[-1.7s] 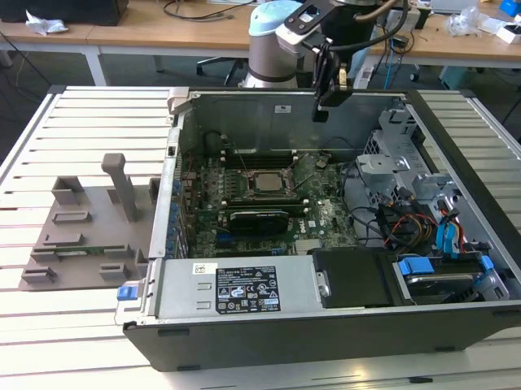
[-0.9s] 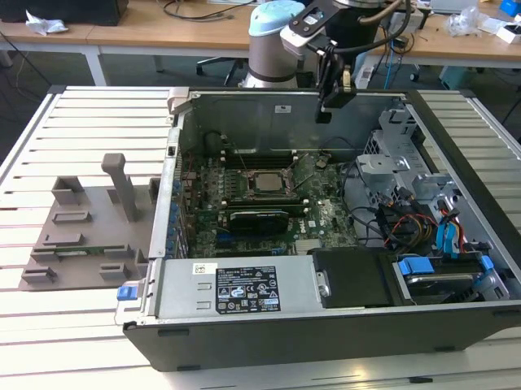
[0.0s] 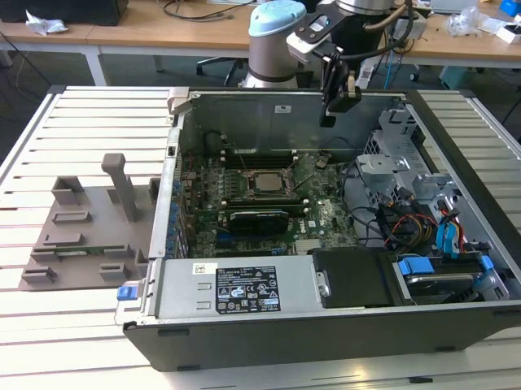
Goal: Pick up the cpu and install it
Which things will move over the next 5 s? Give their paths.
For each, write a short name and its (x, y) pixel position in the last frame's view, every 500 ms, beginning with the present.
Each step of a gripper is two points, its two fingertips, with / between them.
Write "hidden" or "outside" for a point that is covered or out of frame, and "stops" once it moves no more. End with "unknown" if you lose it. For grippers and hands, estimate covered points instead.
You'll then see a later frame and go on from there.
gripper: (325, 126)/(325, 126) (326, 129)/(326, 128) (326, 133)/(326, 133) (327, 137)/(327, 137) (328, 141)/(328, 141) (329, 145)/(329, 144) (330, 147)/(330, 146) (330, 148)/(330, 148) (330, 150)/(330, 150) (330, 153)/(330, 153) (329, 158)/(328, 158)

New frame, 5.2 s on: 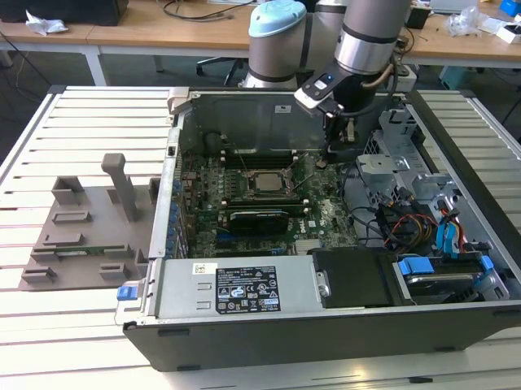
metal CPU socket load plate: (300, 171) (298, 171) (296, 170) (293, 170) (291, 169) (288, 169) (281, 173) (271, 179) stops
gripper: (328, 159)/(328, 159) (325, 162)/(325, 162) (319, 163)/(319, 163) (313, 163)/(313, 163) (309, 163)/(309, 163) (305, 163)/(305, 163) (298, 164)/(298, 163) (292, 164)/(292, 163) (288, 164)/(288, 163) (285, 164)/(285, 164) (280, 164)/(280, 164)

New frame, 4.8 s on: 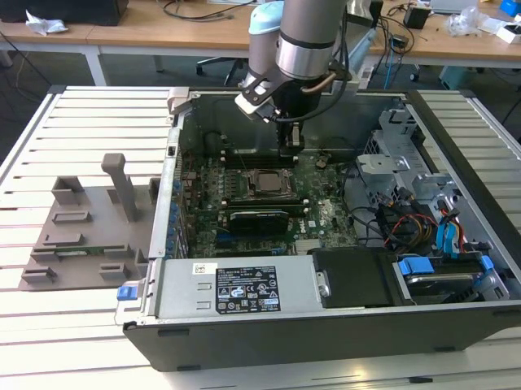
gripper: (282, 164)/(282, 164) (278, 165)/(278, 164) (273, 169)/(273, 169) (267, 172)/(267, 172) (261, 179)/(261, 179) (259, 182)/(259, 181) (260, 182)/(260, 181) (263, 181)/(263, 180) (270, 180)/(270, 180) (275, 179)/(275, 179) (278, 176)/(278, 176)

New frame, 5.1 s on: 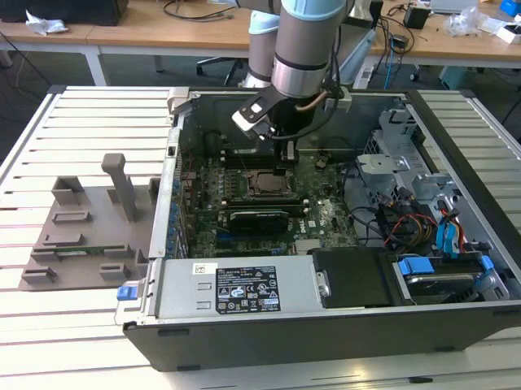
gripper: (278, 175)/(278, 175) (279, 169)/(279, 168) (280, 163)/(280, 162) (281, 155)/(281, 155) (282, 150)/(282, 150) stops

